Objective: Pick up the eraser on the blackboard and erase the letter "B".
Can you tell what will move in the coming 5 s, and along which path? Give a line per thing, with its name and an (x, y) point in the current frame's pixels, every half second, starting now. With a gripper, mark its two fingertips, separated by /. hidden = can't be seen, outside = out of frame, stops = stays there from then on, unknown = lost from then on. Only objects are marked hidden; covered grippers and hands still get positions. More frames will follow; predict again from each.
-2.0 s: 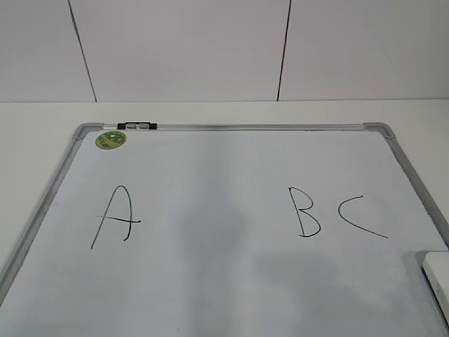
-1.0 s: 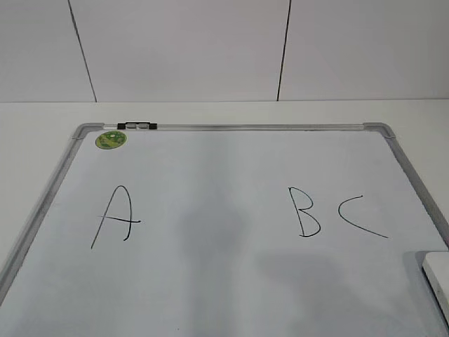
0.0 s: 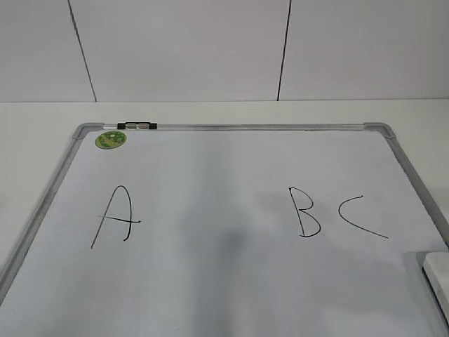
left gripper: outside outside outside outside (27, 197)/(44, 198) (33, 200)/(45, 201) (39, 204)/(46, 204) stops
right gripper: outside outside outside outside outside outside outside outside (448, 287)/(448, 284) (441, 303)/(448, 300) (443, 307)/(448, 305)

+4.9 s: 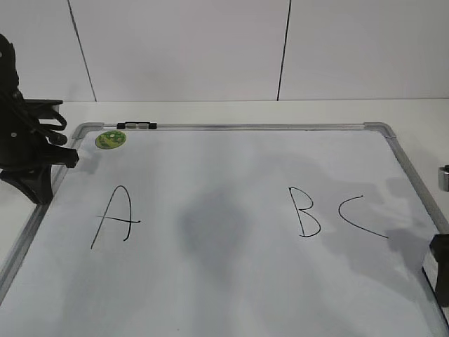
white board eraser: (448, 292) (448, 292) (448, 292) (448, 269) (410, 238) (355, 227) (315, 221) (302, 200) (289, 178) (284, 169) (283, 169)
right gripper: (443, 306)/(448, 303) (442, 312)/(448, 309) (442, 312)/(448, 309) (439, 279)/(448, 276) (386, 236)/(427, 233) (326, 224)/(382, 219) (289, 221)/(339, 213) (277, 199)/(323, 192) (265, 177)/(308, 170) (260, 167)/(302, 162) (260, 167)/(301, 161)

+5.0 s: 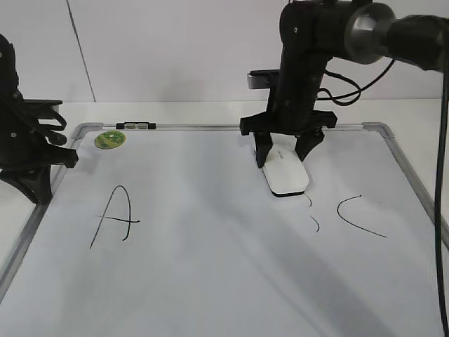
white board eraser: (283, 169) (289, 177) (316, 233) (329, 264) (311, 248) (301, 215) (306, 178) (320, 167) (354, 125) (388, 153) (422, 189)
right gripper: (260, 167)/(301, 161) (266, 177)/(308, 169) (289, 233)/(337, 221) (300, 264)/(351, 249) (283, 247)/(333, 236) (274, 213)/(322, 208) (281, 173)/(326, 174) (296, 163)/(340, 162) (328, 121)/(377, 117) (361, 149)/(412, 145) (395, 183)/(446, 180)

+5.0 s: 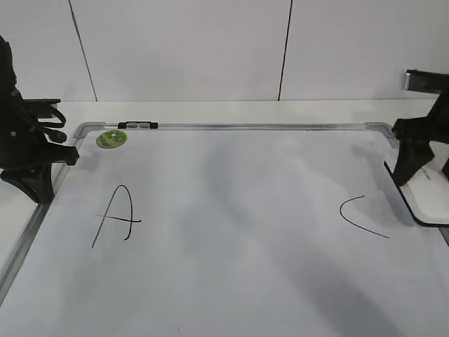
white board eraser: (424, 192) (419, 199) (418, 201) (415, 204) stops
left gripper: (39, 203)/(47, 204) (39, 203)/(47, 204) (39, 203)/(47, 204) (39, 203)/(47, 204) (39, 203)/(47, 204) (36, 202)/(47, 203) (27, 201)/(48, 202) (7, 192)/(24, 194) (0, 201)/(13, 203) outside outside
right gripper: (398, 185)/(448, 183) (394, 196)/(447, 195) (394, 199)/(446, 197) (392, 203)/(444, 201) (392, 197)/(442, 197) (404, 158)/(441, 160) (432, 97)/(448, 98) outside outside outside outside

